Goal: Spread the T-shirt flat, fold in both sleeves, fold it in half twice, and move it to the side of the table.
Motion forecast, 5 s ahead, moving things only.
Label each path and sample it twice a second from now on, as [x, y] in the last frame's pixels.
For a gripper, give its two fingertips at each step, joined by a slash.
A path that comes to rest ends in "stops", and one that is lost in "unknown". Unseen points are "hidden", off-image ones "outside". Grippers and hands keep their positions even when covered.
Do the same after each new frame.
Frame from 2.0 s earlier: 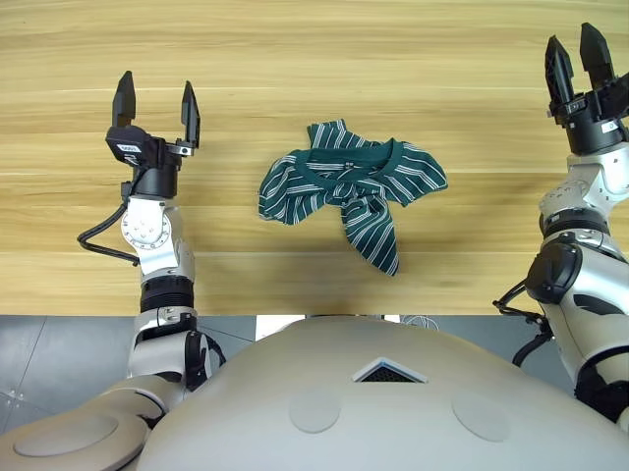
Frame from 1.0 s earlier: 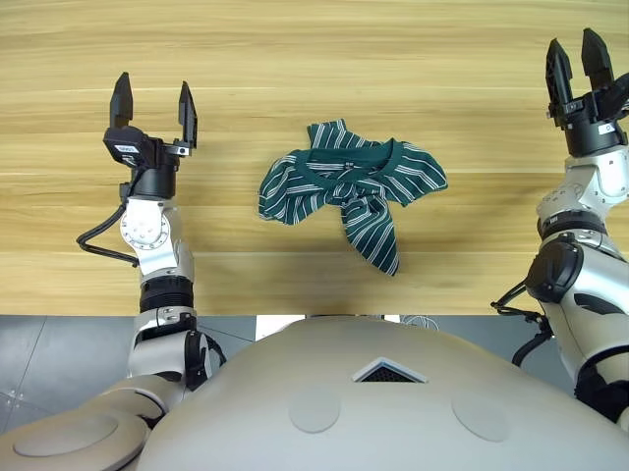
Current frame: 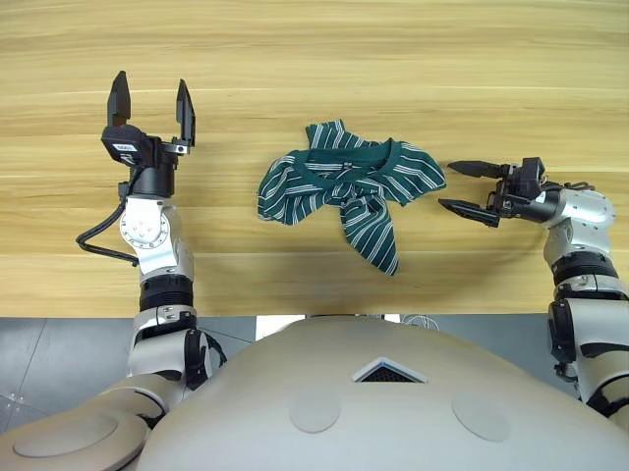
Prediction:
left gripper: [123, 71]/[182, 79] [124, 71]/[184, 80] [136, 82]/[195, 95] [182, 125]/[231, 150] [240, 169]/[271, 199] [261, 180]/[277, 197] [274, 185]/[278, 191] [254, 171]/[259, 175] [242, 166]/[253, 176] [267, 174]/[274, 192] [280, 183]/[284, 200]
right gripper: [438, 200]/[447, 165] [424, 202]/[430, 174] [424, 191]/[428, 179] [425, 188]/[426, 182] [425, 186]/[426, 182] [425, 186]/[426, 182] [426, 183]/[427, 178] [434, 165]/[436, 160] [439, 151]/[441, 146] [435, 158]/[437, 152] [434, 160]/[436, 154]

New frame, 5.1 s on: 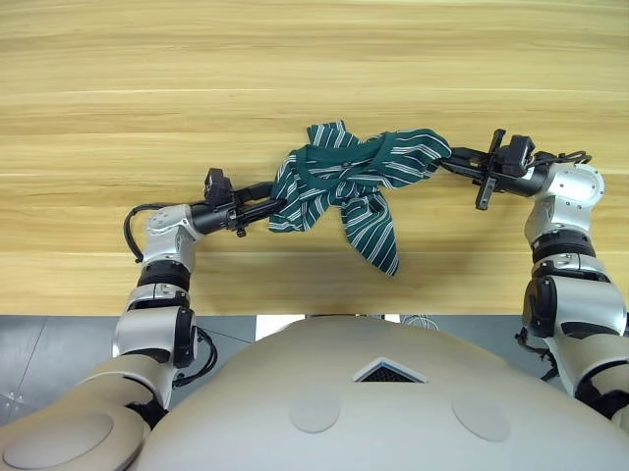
green striped T-shirt: [357, 182] [345, 135] [316, 20] hidden hidden [309, 41] [321, 127] [324, 155] [321, 162] stops
left gripper: [283, 184]/[286, 202] [282, 191]/[284, 196] outside outside outside [219, 52]/[221, 56] [233, 200]/[234, 204] [236, 235]/[238, 242] [239, 228]/[245, 247] [150, 209]/[165, 219] [171, 205]/[182, 213]
right gripper: [433, 161]/[435, 155] [433, 161]/[435, 155] outside outside outside [418, 64]/[420, 59] [453, 170]/[453, 165] [443, 207]/[443, 198] [440, 207]/[439, 177] [362, 181]/[365, 157] [363, 179]/[366, 156]

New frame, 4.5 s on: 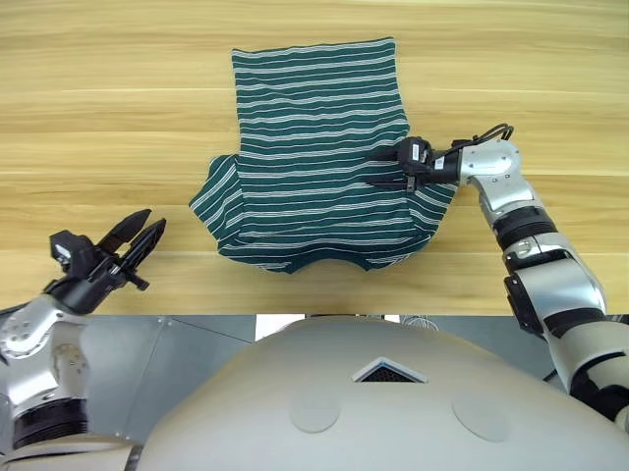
green striped T-shirt: [322, 162] [323, 161] [324, 159] [326, 158] [333, 157] [336, 157] [336, 157] [336, 159] [336, 160] [335, 158] [332, 155]
left gripper: [150, 209]/[165, 219] [171, 205]/[182, 213] [192, 202]/[200, 206] [222, 198]/[226, 200] [283, 193]/[287, 195] [303, 186]/[316, 196] [289, 176]/[313, 194] [276, 169]/[301, 190] [277, 170]/[302, 192] [276, 166]/[302, 189] [277, 163]/[303, 187]
right gripper: [362, 181]/[365, 157] [363, 179]/[366, 156] [365, 178]/[368, 155] [366, 177]/[369, 154] [362, 178]/[366, 156] [361, 177]/[366, 154] [409, 178]/[419, 157] [461, 187]/[479, 174] [434, 188]/[447, 181] [429, 184]/[435, 180] [408, 192]/[412, 187]

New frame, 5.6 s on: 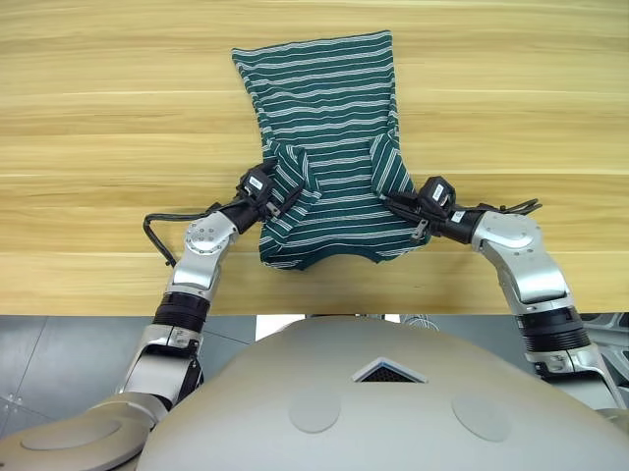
left gripper: [278, 158]/[304, 184] [232, 183]/[258, 215] [183, 215]/[210, 252] [205, 209]/[227, 249] [226, 203]/[242, 244] [251, 193]/[263, 237] [276, 192]/[283, 234] [294, 222]/[296, 234] [289, 204]/[290, 209] [279, 172]/[279, 177] [266, 143]/[269, 148]
right gripper: [382, 201]/[385, 194] [407, 212]/[413, 189] [444, 223]/[449, 186] [415, 224]/[419, 184] [392, 223]/[394, 186] [394, 216]/[394, 203] [396, 215]/[395, 206] [396, 216]/[395, 208] [396, 197]/[395, 188] [397, 171]/[396, 164] [397, 149]/[397, 142]

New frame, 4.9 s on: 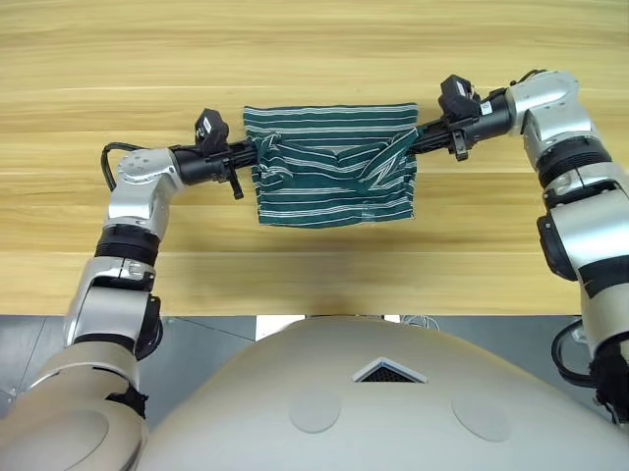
green striped T-shirt: [332, 164] [322, 156] [311, 148] [301, 140] [301, 140] [301, 140] [294, 177] [378, 185] [368, 174] [342, 175] [337, 176]
left gripper: [270, 146]/[271, 151] [251, 130]/[262, 134] [231, 115]/[253, 116] [211, 99]/[244, 99] [178, 102]/[218, 102] [72, 53]/[137, 45] [92, 50]/[162, 49] [118, 40]/[188, 44] [131, 39]/[200, 45] [141, 39]/[211, 51] [206, 144]/[237, 192]
right gripper: [397, 151]/[396, 144] [396, 141]/[402, 131] [396, 131]/[407, 118] [395, 122]/[413, 105] [394, 83]/[415, 61] [286, 141]/[301, 115] [284, 202]/[285, 170] [369, 180]/[377, 149] [355, 165]/[364, 137] [328, 168]/[333, 137] [400, 227]/[403, 187]

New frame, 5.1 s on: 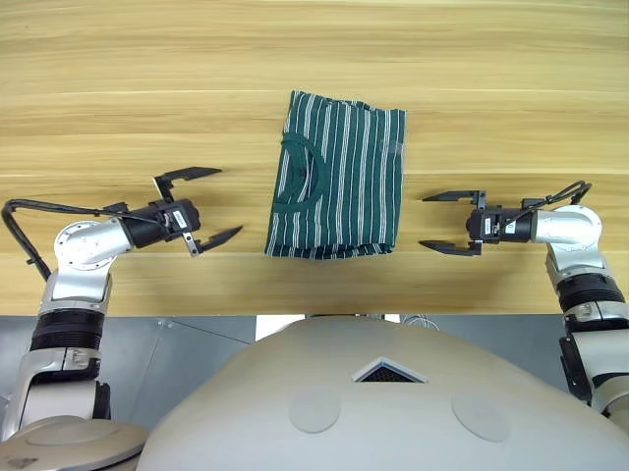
green striped T-shirt: [337, 177] [338, 178] [338, 177] [339, 185] [342, 188] [348, 182] [350, 178] [349, 175] [354, 168] [359, 161] [362, 157]
left gripper: [222, 170]/[243, 227] [274, 187]/[280, 242] [296, 189]/[298, 241] [294, 217]/[295, 240] [294, 221]/[294, 226] [297, 189]/[297, 194] [300, 174]/[300, 180] [305, 169]/[305, 177] [267, 142]/[284, 154] [230, 116]/[262, 131] [207, 100]/[250, 117]
right gripper: [419, 241]/[422, 199] [377, 239]/[379, 199] [379, 225]/[379, 208] [384, 227]/[384, 214] [392, 218]/[392, 208] [406, 191]/[405, 183] [405, 183]/[404, 171] [396, 187]/[395, 169] [401, 154]/[407, 132] [407, 120]/[419, 96] [410, 100]/[427, 74]

